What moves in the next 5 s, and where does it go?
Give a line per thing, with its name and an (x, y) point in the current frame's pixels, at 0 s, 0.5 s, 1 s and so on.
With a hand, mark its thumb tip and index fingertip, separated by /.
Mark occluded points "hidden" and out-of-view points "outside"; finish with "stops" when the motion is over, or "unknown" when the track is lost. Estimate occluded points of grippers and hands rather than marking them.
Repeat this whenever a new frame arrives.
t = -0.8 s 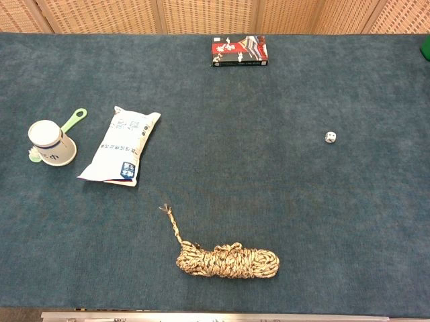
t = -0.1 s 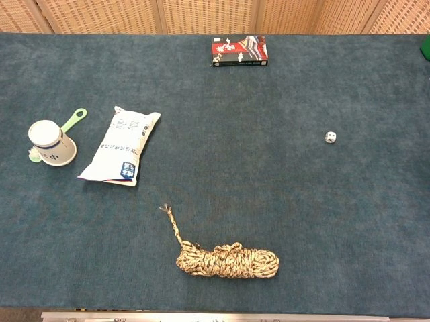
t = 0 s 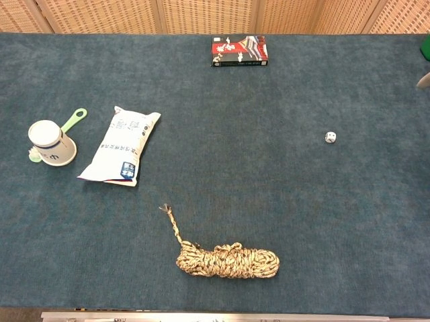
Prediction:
small white die: (331, 138) (331, 138) (331, 138) (331, 138) (331, 138) (331, 138) (325, 138) (320, 138) stops
silver robot hand: (429, 94)/(418, 86) (415, 115)/(387, 113) (396, 125)/(372, 125) (380, 132)/(359, 134) (368, 135)/(348, 138) (360, 135)/(340, 138) (353, 134)/(333, 137) (346, 134)/(325, 137) (345, 129)/(325, 132) (344, 125)/(325, 128) (340, 126)/(321, 129)

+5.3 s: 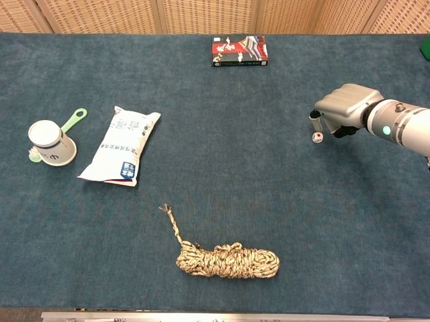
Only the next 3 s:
small white die: (318, 138) (317, 141) (316, 144) (314, 149) stops
silver robot hand: (337, 129)/(318, 131) (337, 134)/(318, 138) (337, 136)/(318, 140) (336, 140)/(316, 145) (343, 136)/(322, 139) (397, 107)/(367, 102) outside

